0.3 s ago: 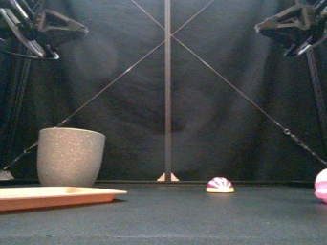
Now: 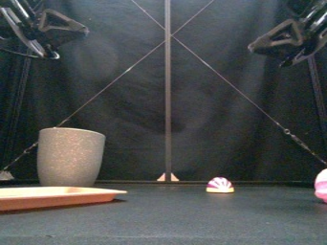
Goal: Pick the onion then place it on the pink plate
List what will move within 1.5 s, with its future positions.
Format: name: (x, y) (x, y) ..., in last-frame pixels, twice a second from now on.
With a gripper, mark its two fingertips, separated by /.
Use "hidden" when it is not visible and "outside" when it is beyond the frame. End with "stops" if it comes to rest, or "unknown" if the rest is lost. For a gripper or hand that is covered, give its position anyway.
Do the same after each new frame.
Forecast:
left gripper: (87, 30)/(86, 33) (88, 32)/(87, 34) (90, 34)/(88, 37) (88, 38)/(87, 41)
right gripper: (249, 47)/(251, 50) (220, 86)/(219, 103) (216, 158)/(222, 161) (222, 187)/(225, 184)

